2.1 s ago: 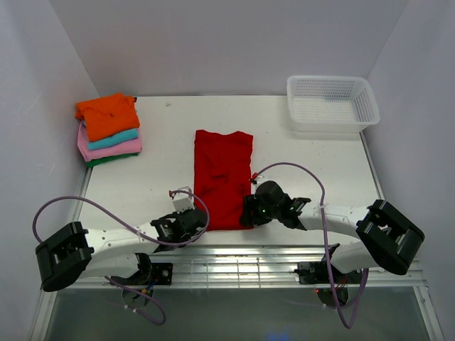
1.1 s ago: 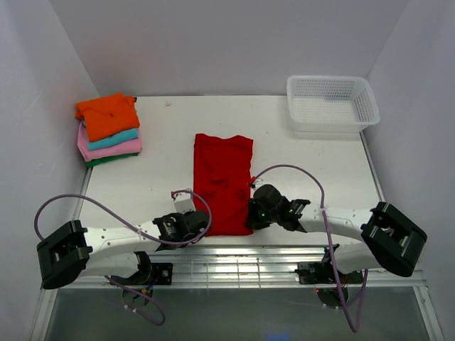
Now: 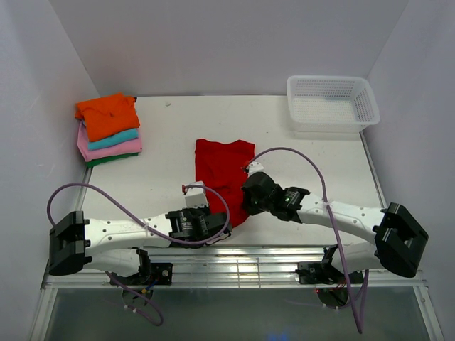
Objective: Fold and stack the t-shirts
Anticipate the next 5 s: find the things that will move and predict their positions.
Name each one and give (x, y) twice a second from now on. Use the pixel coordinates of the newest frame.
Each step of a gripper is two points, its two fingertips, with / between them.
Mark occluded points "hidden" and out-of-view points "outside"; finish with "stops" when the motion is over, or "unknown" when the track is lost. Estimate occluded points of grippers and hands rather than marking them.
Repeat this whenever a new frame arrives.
red t-shirt: (224, 183) (224, 171) (225, 168) (225, 162) (223, 152) (220, 145) (219, 143) stops
robot's left gripper: (206, 220)/(208, 219) (205, 197)/(207, 197) (205, 178)/(207, 178) (203, 169)/(205, 169) (202, 159)/(204, 159) (198, 148)/(199, 148) (179, 141)/(200, 133) (179, 131)/(200, 123) (189, 158)/(207, 153) (196, 151)/(213, 146) (194, 149)/(212, 145)
robot's right gripper: (243, 206)/(244, 206) (240, 181)/(241, 181) (242, 168)/(242, 168) (238, 155)/(239, 155) (238, 144)/(238, 144) (233, 131)/(233, 131) (226, 125)/(237, 122) (234, 121)/(246, 117) (229, 140)/(238, 138) (227, 139)/(232, 137) (219, 135)/(222, 134)

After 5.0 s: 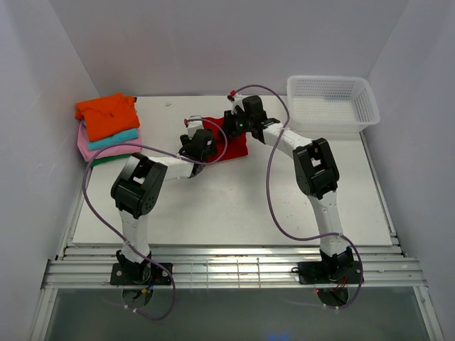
robot's left gripper: (194, 149)/(211, 145) (194, 149)/(211, 145) (194, 150)/(211, 146) (192, 153)/(210, 149) (191, 157)/(208, 152) (190, 159)/(207, 155) (189, 148)/(209, 144) (175, 148)/(195, 141) (181, 150)/(200, 144) (193, 148)/(196, 146) (196, 146)/(197, 145)
robot's right gripper: (218, 133)/(221, 133) (220, 144)/(222, 143) (219, 145)/(222, 144) (216, 143)/(218, 143) (214, 134)/(216, 134) (222, 102)/(224, 101) (221, 120)/(233, 115) (221, 134)/(233, 129) (223, 137)/(235, 132) (228, 136)/(231, 135) (233, 141)/(234, 140)

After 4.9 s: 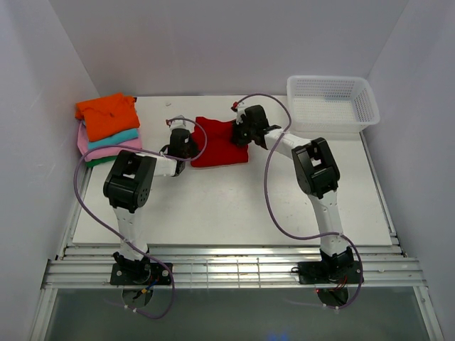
red t-shirt: (219, 143) (222, 146) (229, 153) (233, 156) (233, 156) (235, 156) (240, 159) stops
robot's left gripper: (196, 146)/(197, 146) (200, 146)/(201, 146) (208, 150)/(210, 150) (209, 154)/(221, 153) (209, 157)/(224, 156) (222, 157)/(235, 157) (232, 160)/(245, 161) (229, 164)/(241, 164) (227, 165)/(241, 164) (232, 164)/(245, 162) (236, 163)/(242, 162)
robot's right gripper: (232, 140)/(233, 140) (235, 141)/(236, 140) (241, 151)/(242, 150) (242, 159)/(254, 155) (246, 159)/(253, 156) (244, 159)/(250, 157) stops

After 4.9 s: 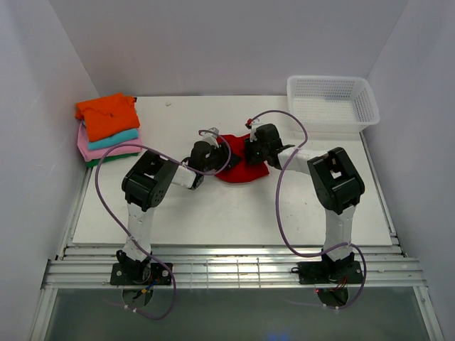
red t-shirt: (240, 158) (232, 157) (213, 150) (187, 132) (152, 113) (127, 103) (98, 88) (105, 93) (108, 96) (110, 104) (112, 111)
robot's left gripper: (236, 163)/(242, 161) (230, 163)/(234, 163) (199, 151)/(204, 150) (178, 125)/(184, 125) (154, 106)/(159, 106) (111, 98)/(116, 96) (87, 79)/(92, 77) (99, 86)/(103, 83) (104, 85)/(108, 83) (104, 106)/(109, 104) (83, 111)/(97, 103)
robot's right gripper: (244, 158)/(249, 157) (244, 163)/(254, 159) (252, 153)/(265, 148) (256, 174)/(269, 169) (251, 176)/(263, 171) (249, 180)/(261, 175) (249, 182)/(260, 177) (247, 183)/(259, 178) (246, 184)/(257, 179) (243, 189)/(254, 184) (243, 189)/(254, 184)

